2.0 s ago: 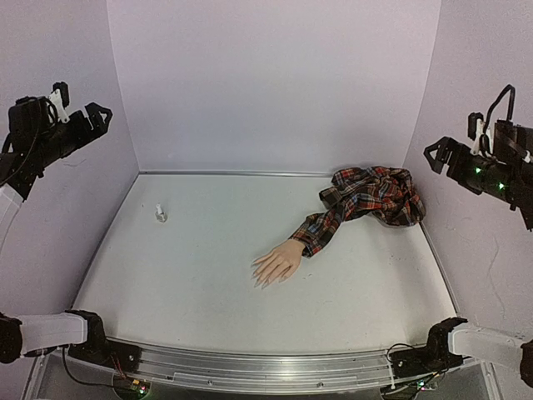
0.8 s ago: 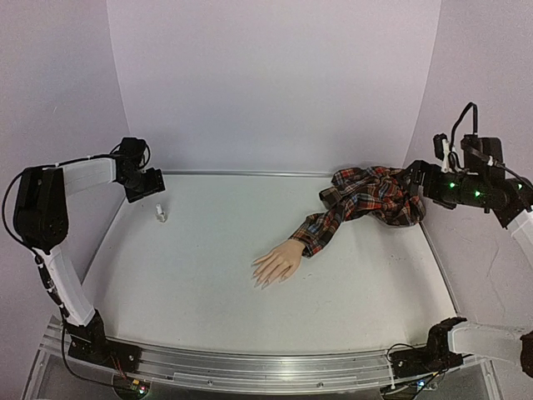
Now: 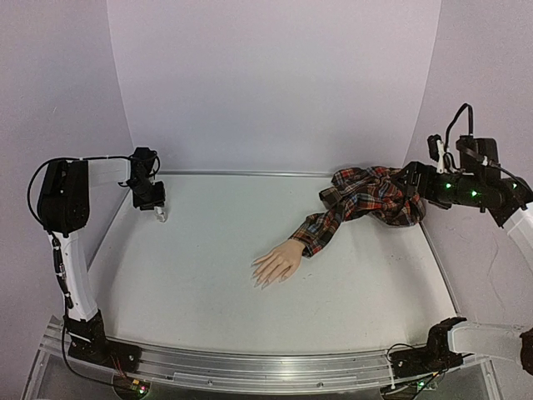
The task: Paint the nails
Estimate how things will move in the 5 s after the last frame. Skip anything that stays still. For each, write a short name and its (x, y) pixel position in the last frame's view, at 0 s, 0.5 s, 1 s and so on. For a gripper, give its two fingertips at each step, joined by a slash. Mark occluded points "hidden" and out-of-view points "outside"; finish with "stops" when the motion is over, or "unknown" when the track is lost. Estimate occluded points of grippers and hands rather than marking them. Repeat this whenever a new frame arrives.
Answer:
nail polish bottle with white cap: (161, 214) (161, 214) (199, 196) (234, 190) (270, 213) (300, 231) (302, 224) (304, 225) (305, 226) (308, 223) (325, 183)
left gripper: (162, 207)/(156, 206) (162, 208)/(157, 208) (200, 189)/(194, 189) (234, 182)/(229, 182) (269, 205)/(268, 201) (297, 222)/(299, 215) (298, 216)/(302, 206) (299, 217)/(304, 207) (300, 219)/(305, 208) (304, 216)/(311, 194) (306, 159)/(307, 154)
right gripper: (406, 197)/(391, 177) (405, 198)/(390, 178) (383, 208)/(371, 190) (362, 216)/(354, 200) (341, 221)/(333, 208) (322, 225)/(317, 214) (310, 228)/(311, 213) (307, 230)/(309, 216) (305, 232)/(309, 218) (306, 229)/(312, 214) (321, 192)/(325, 186)

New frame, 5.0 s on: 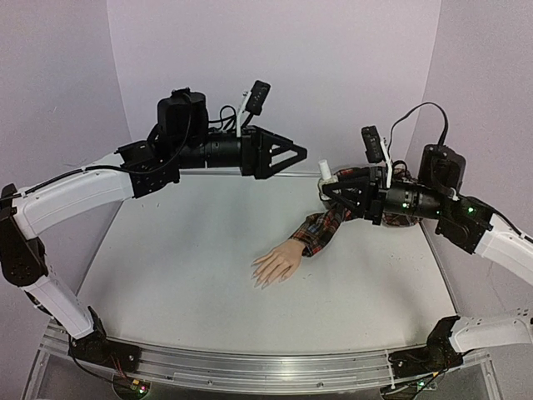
nail polish bottle with white cap: (326, 181) (330, 168) (320, 171) (318, 172) (315, 168) (311, 150) (310, 145) (317, 135) (307, 139) (305, 142) (302, 136)
left gripper: (306, 155)/(306, 151) (323, 140)/(322, 136) (332, 153)/(331, 148) (328, 158)/(327, 153) (324, 152)/(323, 147) (316, 136)/(314, 131) (306, 128)/(305, 117) (291, 112)/(290, 107) (306, 126)/(305, 121) (309, 127)/(308, 123) (306, 124)/(304, 119)
right gripper: (322, 189)/(326, 184) (324, 174)/(327, 170) (315, 178)/(319, 173) (314, 179)/(317, 174) (311, 175)/(315, 170) (305, 156)/(313, 151) (303, 151)/(311, 147) (312, 142)/(315, 138) (304, 147)/(307, 142) (302, 149)/(305, 144) (296, 141)/(304, 137)

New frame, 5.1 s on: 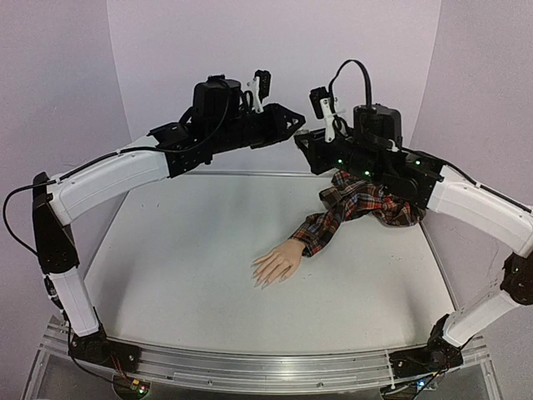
left gripper: (305, 123)/(303, 118) (303, 115)/(301, 110) (302, 117)/(301, 111) (302, 118)/(300, 112) (302, 119)/(301, 113) (305, 118)/(303, 113) (301, 116)/(300, 110) (298, 113)/(296, 108) (296, 113)/(295, 107) (300, 116)/(298, 110) (304, 118)/(303, 113)

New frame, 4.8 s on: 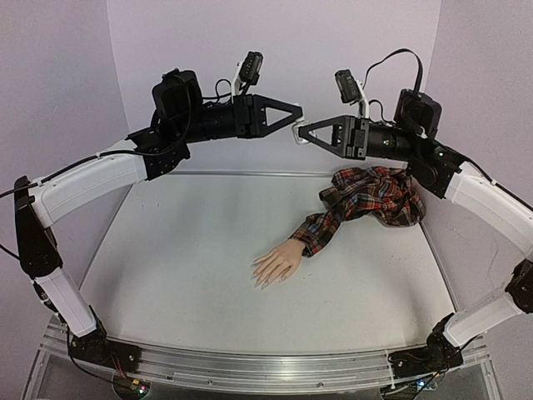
nail polish bottle with white cap: (300, 126) (301, 134) (310, 136) (306, 138) (302, 140) (300, 134) (303, 131) (308, 132) (310, 128) (304, 132) (302, 133)
left gripper: (302, 113)/(301, 108) (306, 123)/(305, 118) (313, 123)/(311, 118) (310, 125)/(308, 118) (307, 126)/(304, 117) (307, 120)/(305, 114) (309, 118)/(307, 113) (307, 121)/(304, 113) (304, 115)/(303, 109) stops
right gripper: (298, 132)/(301, 127) (297, 138)/(301, 134) (303, 141)/(312, 137) (302, 144)/(308, 139) (300, 146)/(304, 141) (298, 141)/(300, 136) (297, 136)/(306, 132) (302, 137)/(312, 132) (304, 135)/(311, 131) (300, 139)/(304, 134) (298, 140)/(303, 135)

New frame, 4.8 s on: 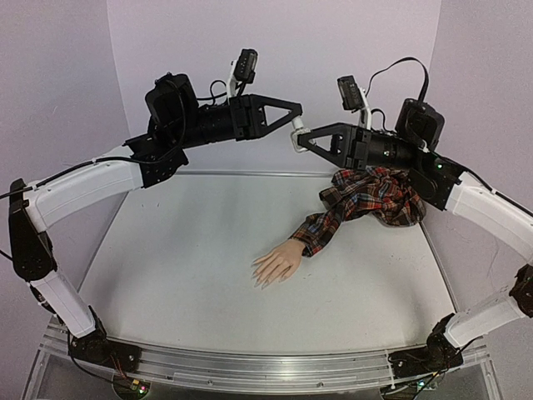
nail polish bottle with white cap: (300, 134) (305, 132) (307, 132) (308, 160) (304, 164) (302, 165) (304, 163) (305, 162) (306, 162) (303, 159) (301, 156)
left gripper: (301, 112)/(300, 106) (308, 112)/(306, 106) (313, 115)/(310, 109) (278, 113)/(290, 98) (285, 137)/(298, 123) (293, 156)/(305, 144) (296, 157)/(307, 147) (299, 155)/(305, 147) (300, 157)/(305, 150) (298, 154)/(303, 148) (295, 152)/(300, 146)
right gripper: (297, 141)/(301, 136) (300, 139)/(306, 134) (302, 140)/(308, 136) (306, 170)/(314, 160) (303, 174)/(311, 164) (301, 175)/(309, 165) (302, 173)/(310, 163) (302, 170)/(311, 162) (302, 169)/(311, 161) (300, 167)/(310, 158) (297, 164)/(308, 155)

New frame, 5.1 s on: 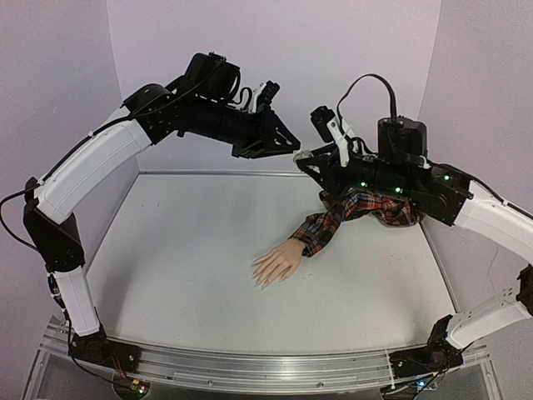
nail polish bottle with white cap: (301, 155) (296, 157) (297, 152) (299, 142) (297, 135) (297, 133) (299, 130) (298, 129) (299, 129) (300, 137) (297, 148)
left gripper: (295, 152)/(300, 145) (276, 153)/(293, 141) (279, 143)/(291, 132) (292, 127)/(293, 121) (297, 118)/(297, 112) (287, 123)/(295, 112) (282, 125)/(296, 110) (286, 122)/(297, 111) (291, 122)/(302, 111) (276, 125)/(294, 111) (281, 130)/(298, 119)
right gripper: (297, 163)/(307, 154) (292, 166)/(303, 155) (293, 160)/(301, 151) (297, 149)/(301, 144) (295, 143)/(298, 138) (293, 140)/(301, 135) (293, 138)/(305, 132) (291, 135)/(304, 129) (292, 136)/(305, 129) (296, 147)/(308, 138) (294, 158)/(306, 148)

